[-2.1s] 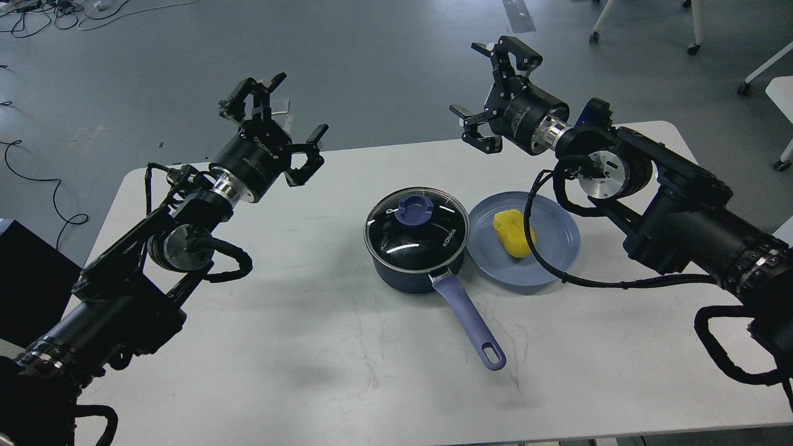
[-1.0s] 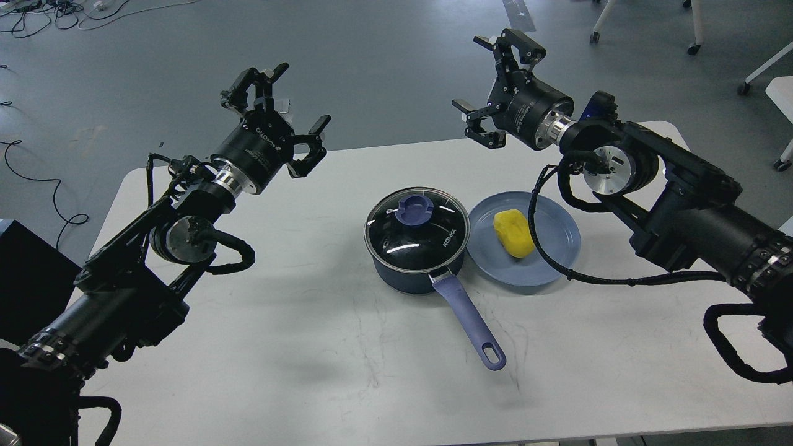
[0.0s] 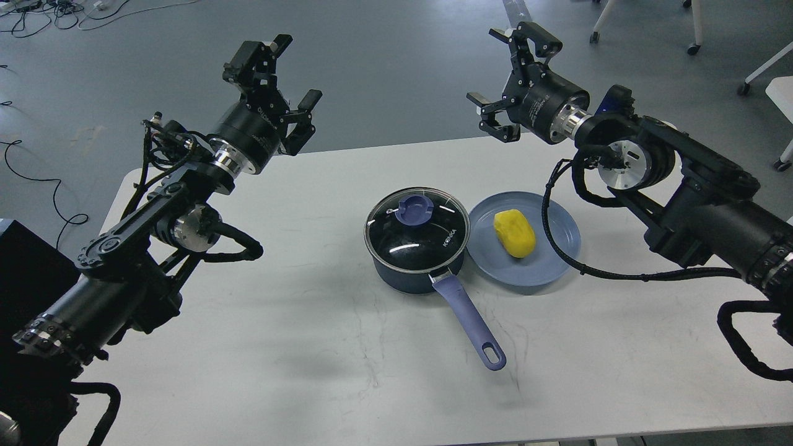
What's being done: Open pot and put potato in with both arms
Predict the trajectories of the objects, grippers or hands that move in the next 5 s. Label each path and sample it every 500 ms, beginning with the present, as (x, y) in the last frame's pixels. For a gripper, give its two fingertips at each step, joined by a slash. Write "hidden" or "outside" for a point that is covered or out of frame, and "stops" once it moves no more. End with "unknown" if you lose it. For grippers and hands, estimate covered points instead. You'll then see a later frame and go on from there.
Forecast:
glass lid with blue knob: (416, 229) (416, 229) (416, 229) (416, 229) (416, 229) (416, 229) (416, 229) (422, 228) (421, 220) (424, 199) (413, 180)
robot's left gripper: (287, 34)/(318, 85) (337, 16)/(338, 56) (395, 37)/(368, 51) (473, 142)/(437, 104) (473, 201)/(444, 158) (447, 221)/(417, 185) (436, 228)/(406, 195) (432, 234)/(423, 222) (429, 218)/(421, 208) (432, 198)/(423, 187) (420, 180)/(411, 169)
robot's right gripper: (489, 30)/(467, 89) (514, 23)/(487, 82) (551, 26)/(520, 84) (579, 36)/(545, 91) (608, 34)/(571, 89) (613, 35)/(576, 90) (615, 37)/(578, 92) (616, 46)/(580, 100) (616, 49)/(580, 103) stops

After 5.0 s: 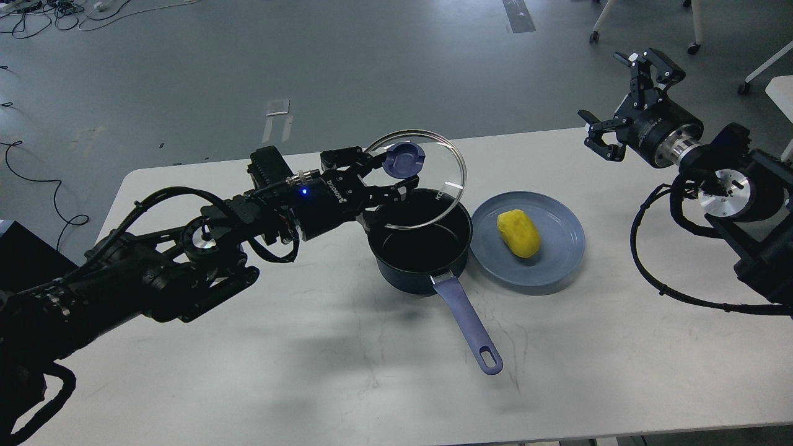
glass lid with blue knob: (413, 180) (297, 219) (275, 257) (281, 268) (288, 273) stops
robot's left gripper: (418, 179)/(409, 168) (301, 215)/(292, 207) (280, 258)/(270, 251) (292, 270)/(270, 257) (301, 278)/(267, 258) (288, 235)/(252, 224) (263, 157)/(225, 153) (228, 29)/(226, 70) (278, 59)/(306, 113) (300, 86)/(329, 138) (303, 94)/(332, 145)
robot's right gripper: (615, 53)/(580, 106) (615, 52)/(580, 106) (610, 57)/(576, 110) (614, 58)/(580, 111) (615, 57)/(581, 110) (618, 55)/(583, 109) (616, 56)/(582, 109) (615, 55)/(581, 109) (600, 60)/(570, 114) (557, 37)/(547, 94) (559, 147)/(593, 157)

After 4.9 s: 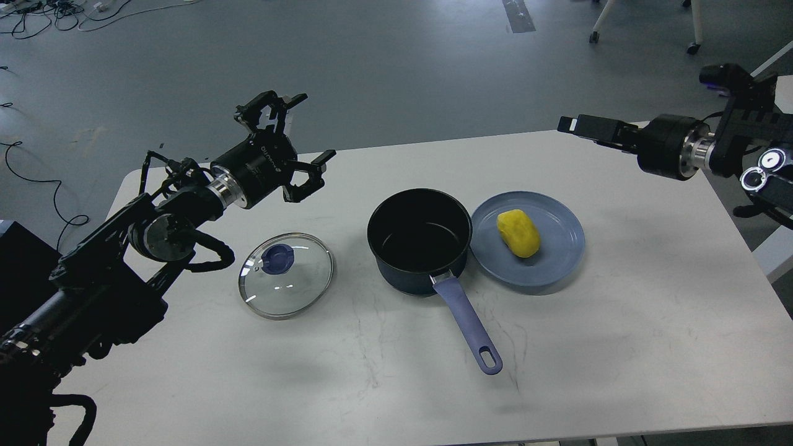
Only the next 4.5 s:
yellow potato: (519, 233) (519, 233) (519, 233) (514, 240) (513, 214) (458, 138) (421, 165) (419, 175) (421, 190) (408, 217)
robot's left gripper: (304, 95)/(332, 146) (289, 87)/(320, 138) (266, 79)/(300, 130) (258, 79)/(294, 129) stops
robot's right gripper: (558, 129)/(591, 141) (520, 214)/(556, 212) (494, 230)/(529, 223) (495, 233)/(506, 228) (494, 206)/(505, 200) (442, 130)/(453, 121) (398, 160)/(409, 150) (399, 173)/(410, 163) (400, 186)/(413, 175) (400, 202)/(433, 176)

